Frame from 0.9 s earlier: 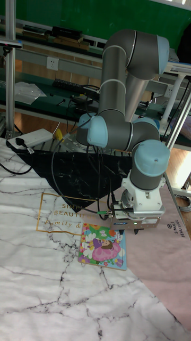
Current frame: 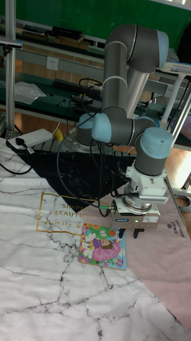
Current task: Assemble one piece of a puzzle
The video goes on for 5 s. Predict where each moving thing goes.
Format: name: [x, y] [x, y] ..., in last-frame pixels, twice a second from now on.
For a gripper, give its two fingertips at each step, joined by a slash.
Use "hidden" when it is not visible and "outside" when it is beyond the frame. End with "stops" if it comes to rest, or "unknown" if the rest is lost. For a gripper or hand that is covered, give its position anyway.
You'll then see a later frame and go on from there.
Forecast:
robot gripper: [121, 238]/[135, 239] [121, 237]/[135, 238] [121, 236]/[136, 237] [121, 236]/[135, 236] [120, 236]/[135, 237] [120, 236]/[135, 237] [120, 236]/[135, 237] [108, 239]/[119, 240] [96, 242]/[103, 243] [86, 244]/[91, 245] [87, 244]/[92, 244]

